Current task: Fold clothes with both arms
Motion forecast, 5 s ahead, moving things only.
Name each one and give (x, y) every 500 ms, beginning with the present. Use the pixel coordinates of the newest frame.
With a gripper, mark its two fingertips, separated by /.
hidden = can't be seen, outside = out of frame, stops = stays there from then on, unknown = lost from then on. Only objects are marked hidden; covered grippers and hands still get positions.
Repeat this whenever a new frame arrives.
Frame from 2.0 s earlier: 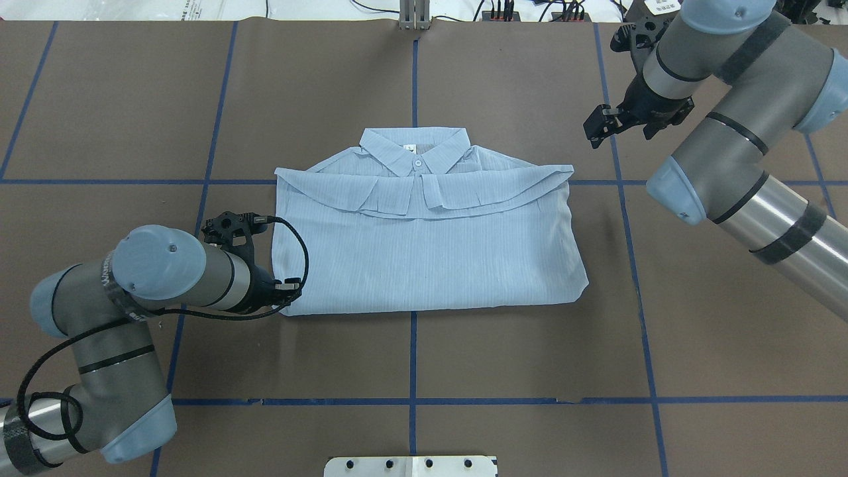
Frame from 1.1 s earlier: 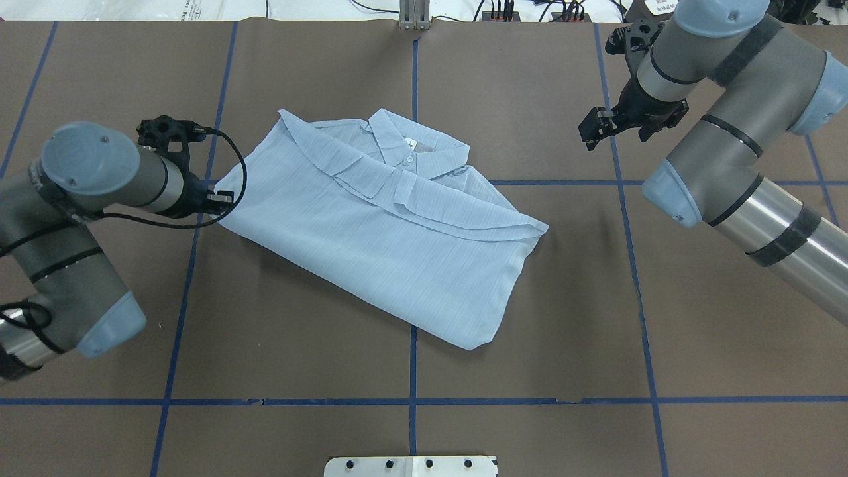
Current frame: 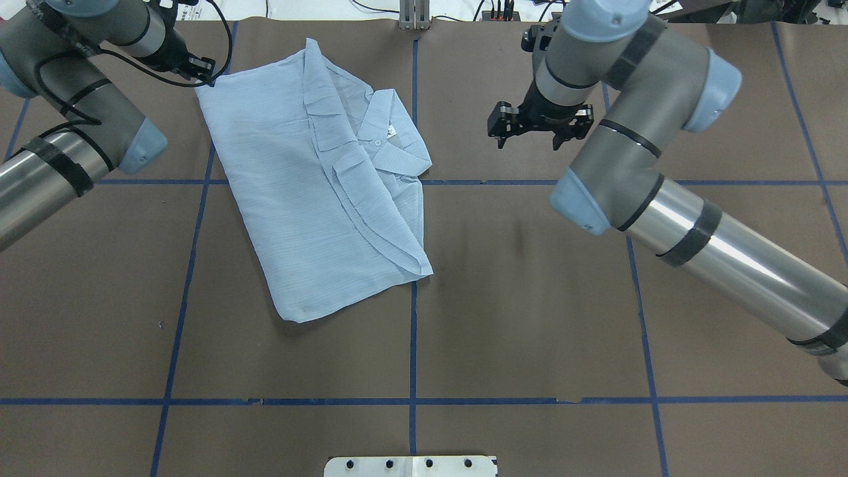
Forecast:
light blue shirt: (322, 183) (322, 183) (322, 183) (322, 183) (322, 183) (322, 183) (353, 199) (409, 218) (433, 228) stops
robot's left gripper: (192, 77)/(211, 82) (173, 87)/(216, 97) (172, 94)/(215, 102) (169, 97)/(212, 105) (167, 98)/(211, 106) (167, 99)/(211, 106) (171, 102)/(214, 109) (175, 103)/(219, 110) (184, 111)/(227, 118) (196, 119)/(238, 127) (193, 126)/(235, 134)
robot's right gripper: (498, 144)/(548, 145) (414, 140)/(458, 155) (400, 150)/(436, 168) (398, 156)/(428, 171) (399, 162)/(428, 175) (412, 168)/(414, 169) (448, 190)/(450, 191) (520, 228)/(522, 229) (529, 231)/(554, 237) (493, 223)/(544, 225) (444, 279)/(493, 270)

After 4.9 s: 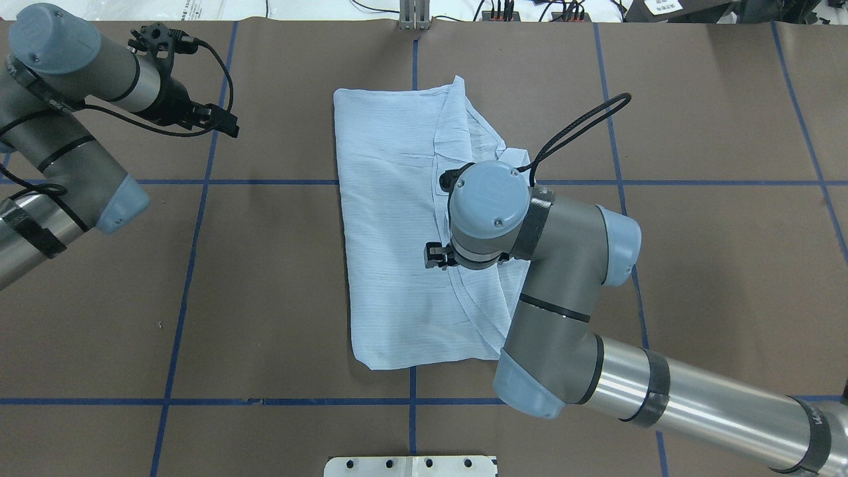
robot's left gripper: (194, 124)/(236, 132) (191, 127)/(233, 135) (191, 127)/(233, 135) (191, 128)/(233, 136) (192, 129)/(233, 137) (195, 132)/(236, 141) (196, 134)/(238, 142) (198, 133)/(239, 142) (203, 140)/(244, 148) stops
robot's right gripper: (447, 265)/(498, 259) (448, 302)/(494, 281) (454, 303)/(496, 278) (463, 301)/(497, 278) (479, 290)/(487, 284) (518, 284)/(528, 276) (555, 285)/(580, 266) (510, 268)/(555, 241) (459, 266)/(502, 243) (474, 268)/(514, 241) (488, 264)/(527, 235)

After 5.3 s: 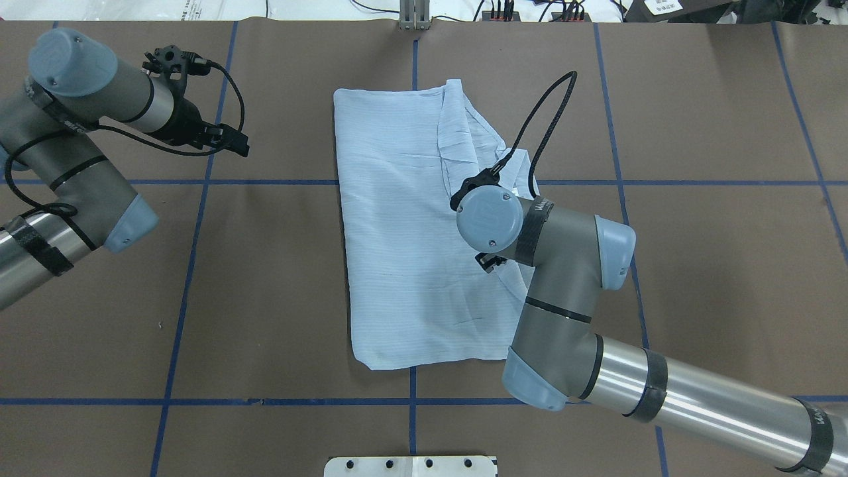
robot's left gripper: (205, 144)/(246, 152) (206, 145)/(247, 152) (206, 146)/(247, 153) (207, 145)/(248, 153) (209, 145)/(250, 152) (209, 145)/(250, 152) (209, 145)/(250, 152) (210, 147)/(251, 155) (212, 148)/(253, 155) (242, 165)/(283, 172) (295, 246)/(340, 245)
robot's right gripper: (503, 258)/(541, 227) (554, 239)/(590, 205) (537, 226)/(576, 194) (459, 205)/(501, 178) (444, 203)/(483, 179) (450, 203)/(488, 179) (460, 203)/(497, 177) (499, 189)/(535, 160) (573, 167)/(608, 132) (568, 169)/(609, 143) (571, 196)/(620, 192)

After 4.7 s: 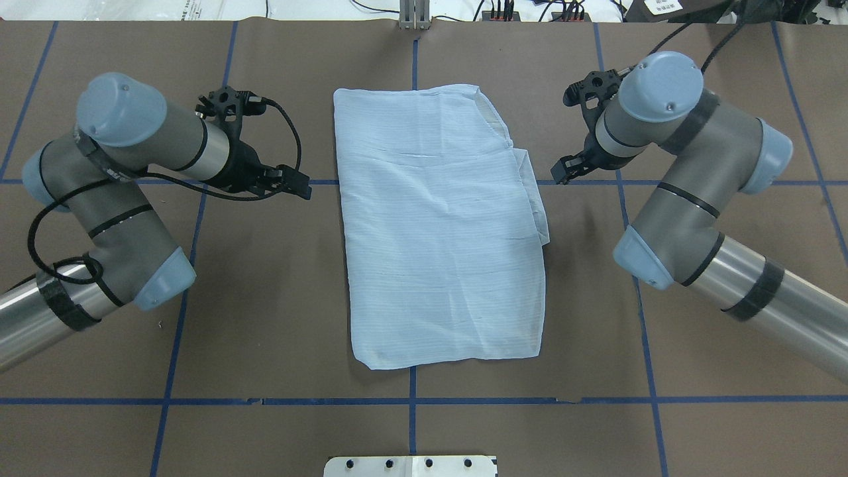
robot's left gripper: (268, 194)/(310, 197) (312, 296)/(360, 291) (327, 358)/(377, 350) (336, 360)/(381, 349) (336, 352)/(380, 339) (348, 350)/(384, 338) (361, 347)/(381, 340) (372, 344)/(372, 343) stops
robot's right gripper: (565, 180)/(610, 164) (571, 216)/(620, 220) (554, 246)/(599, 262) (546, 256)/(590, 272) (545, 256)/(589, 272) (545, 256)/(590, 272) (545, 256)/(590, 272) (544, 263)/(587, 284) (522, 303)/(559, 334) (475, 325)/(506, 359) (474, 322)/(504, 357)

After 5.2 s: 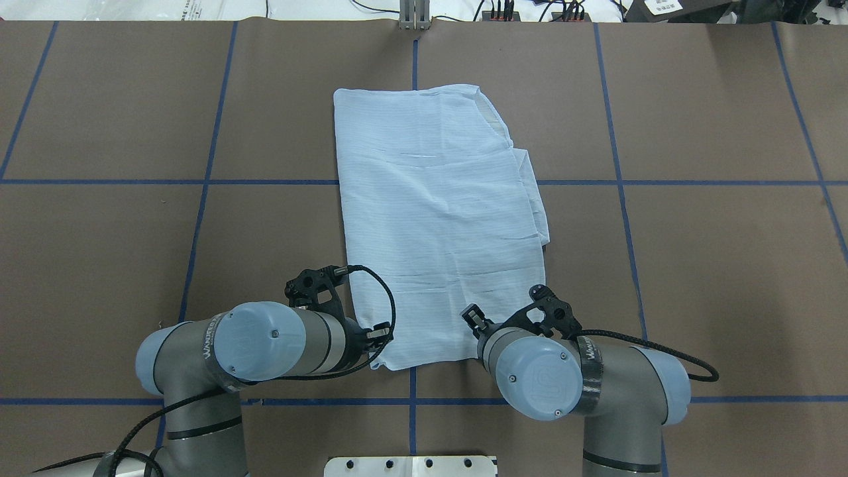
light blue shirt: (439, 229) (439, 229) (439, 229) (439, 229) (439, 231) (439, 234) (440, 237) (447, 270) (448, 279) (444, 251) (443, 247)
robot's left gripper: (375, 343)/(375, 343) (375, 343)/(376, 343) (375, 343)/(376, 343) (375, 343)/(375, 343) (375, 343)/(375, 343) (377, 344)/(377, 343) (385, 350)/(385, 350) (388, 375)/(389, 375) (372, 346)/(372, 346) (366, 262)/(366, 262) (368, 218)/(368, 218)
robot's right gripper: (475, 322)/(503, 355) (479, 323)/(505, 354) (481, 325)/(506, 354) (478, 322)/(500, 351) (478, 322)/(488, 335) (483, 322)/(484, 323) (481, 324)/(482, 325) (491, 367)/(493, 369) (490, 362)/(491, 363) (471, 286)/(472, 288) (466, 215)/(468, 216)

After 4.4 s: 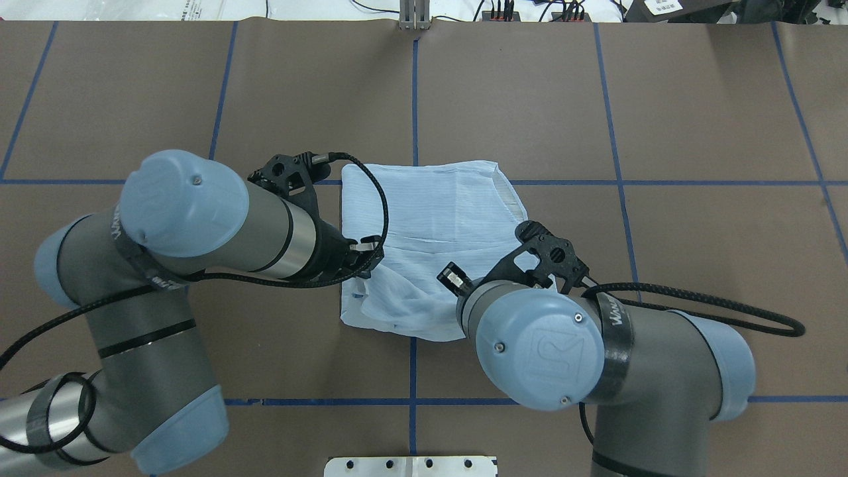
robot's left gripper: (366, 269)/(366, 269) (368, 222)/(368, 221) (363, 205)/(364, 205) (356, 191)/(358, 191) (321, 179)/(365, 173) (331, 210)/(379, 207) (329, 201)/(376, 199) (303, 175)/(350, 182) (285, 167)/(331, 177) stops
robot's right gripper: (472, 295)/(474, 296) (467, 220)/(468, 221) (461, 202)/(462, 202) (453, 198)/(463, 204) (448, 176)/(486, 198) (455, 177)/(499, 200) (442, 179)/(487, 197) (422, 185)/(468, 195) (413, 191)/(453, 198) (405, 183)/(437, 196) (419, 190)/(429, 195)

